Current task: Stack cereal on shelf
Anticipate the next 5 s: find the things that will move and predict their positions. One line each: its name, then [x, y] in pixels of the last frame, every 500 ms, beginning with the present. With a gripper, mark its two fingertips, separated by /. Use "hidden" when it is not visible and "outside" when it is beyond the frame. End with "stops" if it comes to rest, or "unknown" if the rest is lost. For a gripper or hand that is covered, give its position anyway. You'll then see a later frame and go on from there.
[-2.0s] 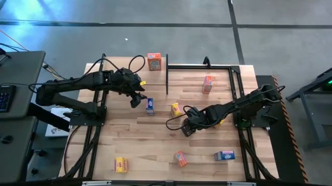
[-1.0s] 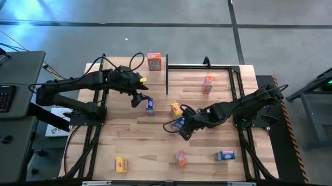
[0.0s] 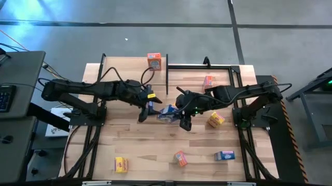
blue cereal box: [168, 114] [169, 114] [167, 111] [166, 111] [166, 111] [166, 112] [164, 112] [159, 107] [153, 105] [147, 103] [144, 99]
robot's left gripper: [162, 103]/[161, 113] [164, 106]/[162, 116] [164, 106]/[162, 116] [163, 107]/[162, 115] [163, 108]/[162, 115] [163, 110]/[162, 116] [160, 109]/[159, 116] [153, 103]/[152, 110] [148, 104]/[147, 111] [142, 100]/[141, 107] [142, 101]/[141, 107]
robot's right gripper: [173, 117]/[175, 111] [174, 117]/[176, 111] [171, 113]/[172, 108] [169, 113]/[171, 108] [170, 115]/[171, 109] [169, 115]/[171, 109] [169, 117]/[172, 107] [175, 109]/[177, 99] [191, 100]/[193, 88] [198, 102]/[201, 90] [197, 107]/[197, 94]

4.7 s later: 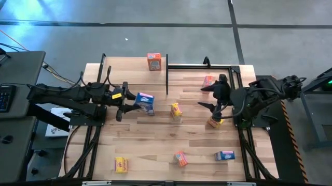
blue cereal box: [144, 102] [144, 97] [145, 92] [143, 82] [143, 79] [142, 76] [140, 72] [136, 67] [135, 63] [135, 61] [136, 59]
robot's left gripper: [142, 101]/[141, 107] [142, 101]/[141, 107] [142, 93]/[142, 100] [140, 78]/[142, 84] [140, 77]/[141, 83] [139, 74]/[140, 80] [136, 71]/[138, 76] [132, 65]/[134, 70] [132, 62]/[134, 67] [131, 60]/[133, 64] [133, 59]/[135, 62]
robot's right gripper: [197, 103]/[200, 91] [201, 105]/[200, 93] [204, 111]/[203, 100] [203, 115]/[202, 105] [207, 114]/[206, 105] [210, 113]/[209, 103] stops

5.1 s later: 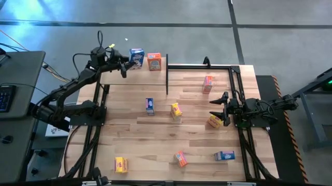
robot's left gripper: [134, 59]/[136, 63] [133, 61]/[135, 65] [135, 61]/[137, 65] [136, 61]/[138, 64] [136, 60]/[138, 65] [132, 60]/[136, 65] [127, 61]/[131, 66] [134, 70]/[137, 76] [137, 69]/[141, 75] [136, 67]/[140, 73] [135, 67]/[140, 72]

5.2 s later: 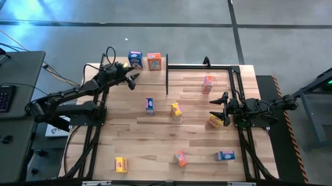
robot's left gripper: [135, 69]/[139, 74] [129, 79]/[133, 85] [124, 93]/[129, 96] [128, 108]/[133, 112] [124, 125]/[130, 129] [117, 142]/[124, 144] [112, 153]/[119, 155] [110, 158]/[119, 159] [112, 160]/[122, 163] [113, 161]/[124, 164] [115, 163]/[124, 165]

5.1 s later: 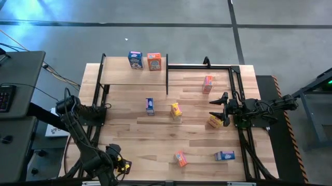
yellow cereal box: [121, 165] [120, 162] [122, 141] [124, 119] [123, 102] [121, 91] [117, 75] hidden hidden [118, 63] [118, 62]
robot's left gripper: [116, 163]/[123, 165] [118, 160]/[123, 162] [118, 140]/[123, 144] [119, 115]/[123, 120] [117, 98]/[120, 102] [114, 86]/[117, 91] [113, 73]/[115, 79] [115, 64]/[115, 70] [115, 64]/[115, 70] [115, 63]/[114, 69] [116, 60]/[115, 67]

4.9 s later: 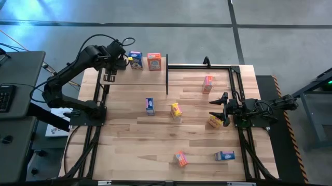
robot's left gripper: [116, 62]/[115, 68] [116, 59]/[115, 66] [115, 58]/[115, 65] [116, 57]/[115, 65] [115, 55]/[115, 64] [115, 52]/[115, 62] [114, 52]/[115, 61] [111, 58]/[115, 67] [114, 71]/[117, 79] [118, 79]/[118, 87] [124, 83]/[124, 91]

